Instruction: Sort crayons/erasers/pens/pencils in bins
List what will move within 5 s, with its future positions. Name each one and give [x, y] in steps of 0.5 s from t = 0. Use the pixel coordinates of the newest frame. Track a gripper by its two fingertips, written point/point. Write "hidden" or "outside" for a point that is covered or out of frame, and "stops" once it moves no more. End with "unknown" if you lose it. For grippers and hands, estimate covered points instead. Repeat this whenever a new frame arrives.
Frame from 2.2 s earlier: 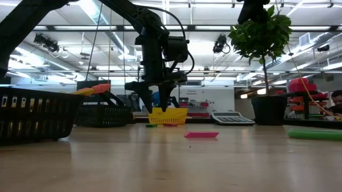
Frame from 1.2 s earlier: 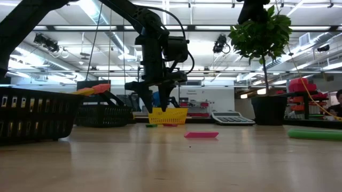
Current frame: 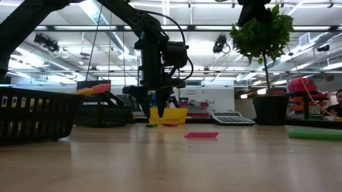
small green eraser: [152, 126] [152, 126] [152, 126] [152, 126] [152, 126] [152, 126] [153, 122] [155, 112] [161, 97] [160, 79] [137, 66]
robot's left gripper: [148, 118]/[160, 117] [147, 121]/[157, 121] [144, 126]/[154, 127] [144, 127]/[154, 128] [144, 127]/[154, 128] [147, 128]/[155, 129] [149, 127]/[153, 127] [153, 110]/[157, 110] [161, 97]/[165, 97] [158, 80]/[161, 79] [136, 67]/[138, 66]

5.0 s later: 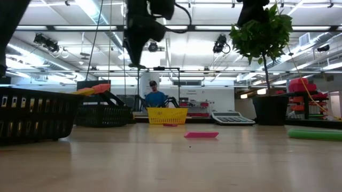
small green eraser: [137, 66] [76, 63] [29, 76] hidden hidden hidden hidden hidden hidden hidden hidden
robot's left gripper: [136, 67]/[138, 66] [76, 63]/[78, 62] [27, 74]/[26, 73] [39, 79]/[36, 76] [122, 48]/[125, 43] [157, 22]/[161, 17] outside outside outside outside outside
robot's right gripper: [238, 25]/[239, 26] [234, 23]/[235, 24] [235, 24]/[235, 25] [234, 24]/[235, 25] [231, 21]/[233, 22] [230, 13]/[231, 15] [210, 13]/[212, 16] [188, 44]/[193, 49] [162, 77]/[167, 81] [164, 111]/[169, 111] [165, 113]/[170, 114]

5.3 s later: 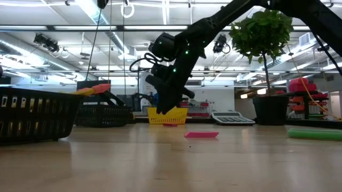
dark pink eraser: [170, 125] [170, 125] [170, 125] [171, 125] [171, 125] [171, 125] [171, 125] [171, 125] [170, 125] [168, 118] [166, 78]
robot's right gripper: [158, 113]/[163, 114] [162, 123]/[167, 123] [163, 123]/[168, 124] [168, 125]/[172, 125] [171, 108]/[171, 108] [164, 101]/[169, 102] [169, 117]/[178, 119] [165, 122]/[173, 123] [168, 126]/[174, 127] [170, 125]/[173, 125] [165, 74]/[169, 77]

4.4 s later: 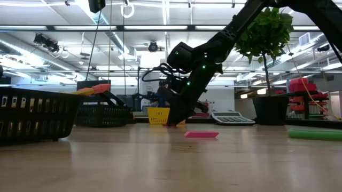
dark pink eraser: [170, 125] [164, 88] [170, 43] [171, 22] [169, 15] [167, 8] [166, 3] [166, 2] [165, 1] [164, 2] [162, 38]
robot's left gripper: outside outside outside outside/[153, 2] [169, 3]/[162, 8] outside/[167, 4] [170, 2]/[168, 4] [172, 11]/[171, 11] [168, 8]/[168, 8] [167, 7]/[167, 7] [168, 5]/[166, 6]
robot's right gripper: [170, 126]/[174, 126] [164, 87]/[167, 89] [170, 37]/[173, 42] [171, 17]/[173, 23] [168, 2]/[170, 8] outside/[169, 3] outside/[169, 3] outside/[169, 1] outside/[169, 1] outside/[169, 2] outside

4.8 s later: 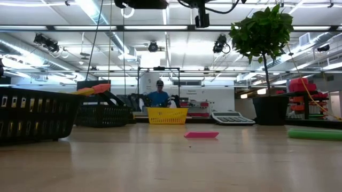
dark pink eraser: [164, 3] [160, 90] [158, 125] [158, 125] [158, 125] [158, 125] [158, 125] [158, 125] [158, 125] [161, 125] [164, 124]
robot's left gripper: [167, 6]/[166, 7] [166, 11]/[163, 12] [154, 67]/[150, 65] [167, 92]/[164, 91] [156, 103]/[155, 103] [157, 109]/[155, 109] [160, 113]/[159, 113] [160, 116]/[154, 117] [158, 126]/[150, 127] [158, 126]/[154, 127] [162, 124]/[159, 125]

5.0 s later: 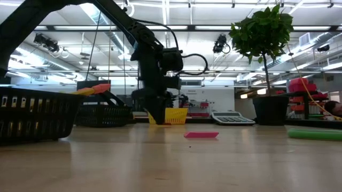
dark pink eraser: [164, 124] [154, 93] [144, 62] [109, 54] [55, 64] hidden hidden hidden hidden hidden hidden
robot's left gripper: [162, 124]/[159, 125] [160, 101]/[158, 101] [145, 65]/[145, 64] [112, 49]/[109, 46] [58, 65]/[53, 62] [42, 72]/[36, 66] [48, 81]/[38, 73] [130, 39]/[126, 30] [180, 41]/[177, 29] [197, 97]/[197, 93] [197, 124]/[198, 124]
robot's right gripper: outside outside outside outside [205, 18]/[205, 19] [196, 36]/[197, 37] [197, 29]/[198, 30] [218, 17]/[218, 17] outside outside outside

